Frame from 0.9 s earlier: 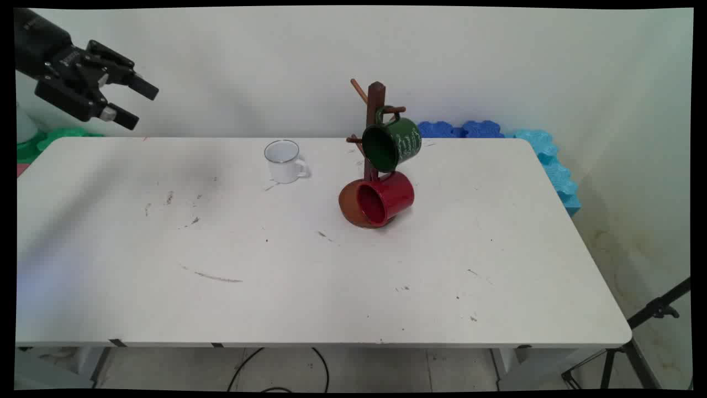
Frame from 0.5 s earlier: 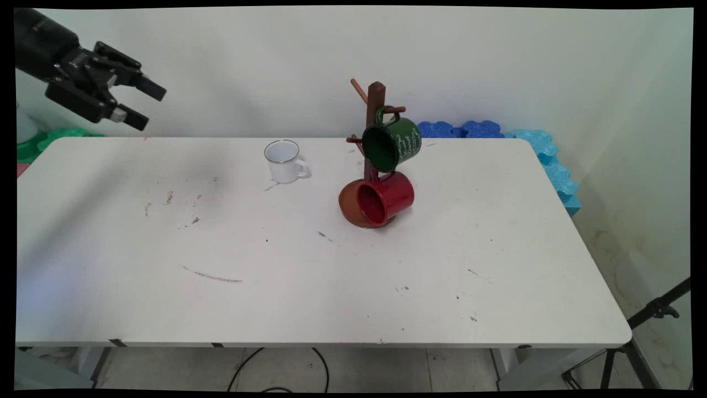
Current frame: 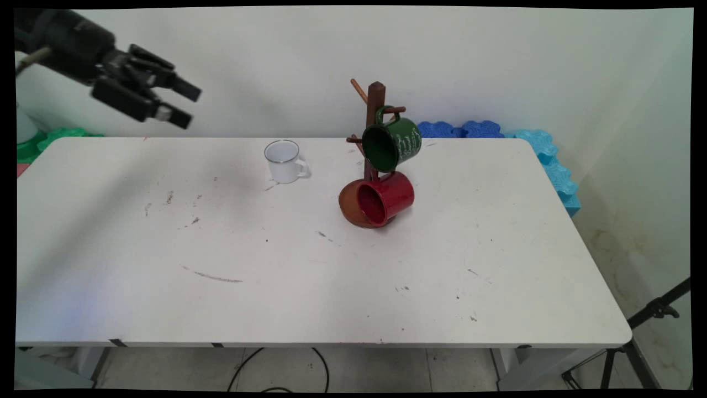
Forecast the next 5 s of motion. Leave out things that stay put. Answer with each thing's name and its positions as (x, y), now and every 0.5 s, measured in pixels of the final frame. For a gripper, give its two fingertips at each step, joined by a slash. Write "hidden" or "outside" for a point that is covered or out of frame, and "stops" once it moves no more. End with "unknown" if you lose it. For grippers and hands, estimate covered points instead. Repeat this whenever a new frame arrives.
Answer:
green mug: (392, 143) (392, 143) (392, 143) (392, 143) (392, 143) (392, 143) (394, 142) (409, 136) (408, 136) (409, 137) (413, 137)
black robot gripper: (188, 122)/(198, 96) (268, 132)/(262, 109) (345, 149)/(324, 132) (395, 165)/(362, 142) (420, 168)/(383, 145) (430, 164)/(391, 142) (430, 164)/(396, 144) (421, 160)/(412, 154) (419, 160)/(411, 154) (420, 159)/(412, 154) (425, 154)/(419, 151)

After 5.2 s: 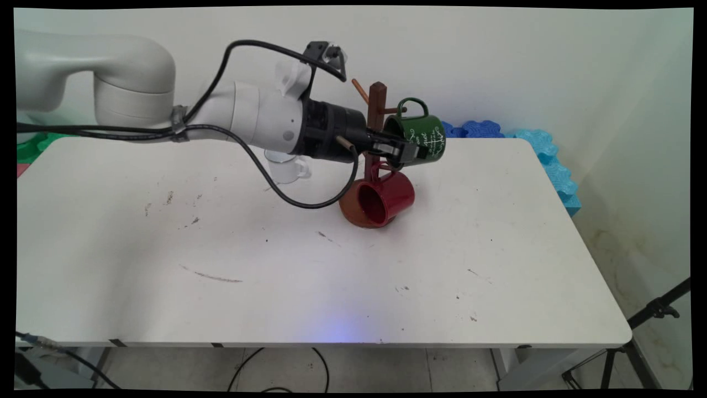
green mug: (415, 137) (415, 140) (387, 142) (352, 144) (320, 153) (286, 163) (268, 172) (258, 182) (254, 192) (260, 198) (265, 200)
black robot gripper: (428, 153)/(422, 149) (426, 159)/(422, 154) (396, 161)/(392, 157) (359, 164)/(356, 159) (323, 173)/(321, 167) (285, 183)/(285, 177) (265, 191)/(267, 185) (254, 200)/(257, 193) (250, 209)/(253, 202) (256, 215)/(259, 208) (261, 217)/(264, 210)

